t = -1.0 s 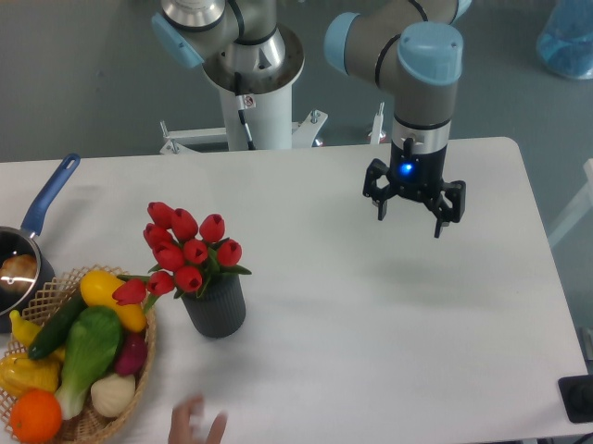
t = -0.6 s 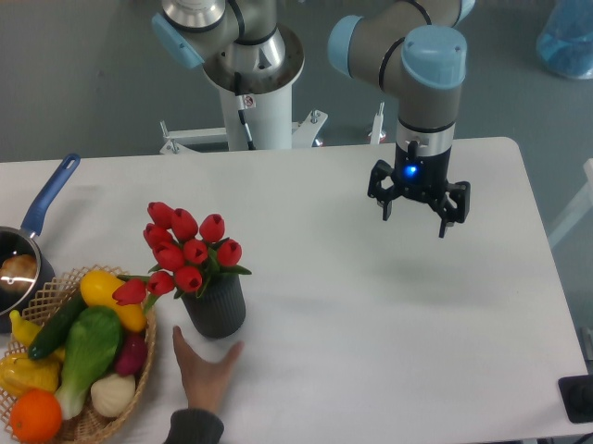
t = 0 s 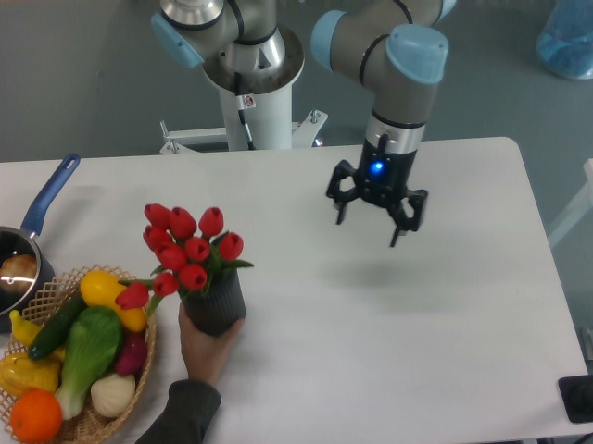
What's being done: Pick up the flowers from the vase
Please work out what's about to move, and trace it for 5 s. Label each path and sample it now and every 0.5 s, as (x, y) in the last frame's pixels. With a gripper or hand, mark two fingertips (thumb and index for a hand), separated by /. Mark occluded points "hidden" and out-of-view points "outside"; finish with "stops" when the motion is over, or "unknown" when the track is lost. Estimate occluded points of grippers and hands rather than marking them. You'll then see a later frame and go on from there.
red tulip bouquet: (185, 259) (180, 327) (180, 331) (180, 331) (181, 333) (184, 334) (188, 328) (200, 305) (226, 268) (258, 247) (329, 259)
dark gray ribbed vase: (212, 294) (214, 350) stops
human hand: (243, 320)/(183, 303) (244, 379)/(180, 366) outside outside outside outside outside outside outside outside outside
gripper: (393, 242)/(343, 222) (323, 260)/(273, 229) (273, 309)/(226, 267) (254, 346)/(210, 300) (227, 357)/(191, 311) (208, 336)/(208, 336) (210, 326)/(210, 326) (214, 308)/(214, 308) (235, 279)/(235, 279) (254, 258)/(254, 258) (323, 263)/(323, 263)

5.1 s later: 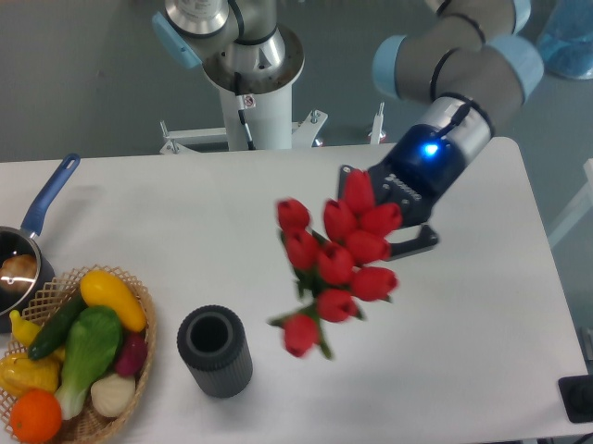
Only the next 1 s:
red tulip bouquet: (337, 260) (402, 289) (448, 292)
gripper: (335, 267)/(335, 267) (420, 282)/(420, 282) (466, 271)/(466, 271)

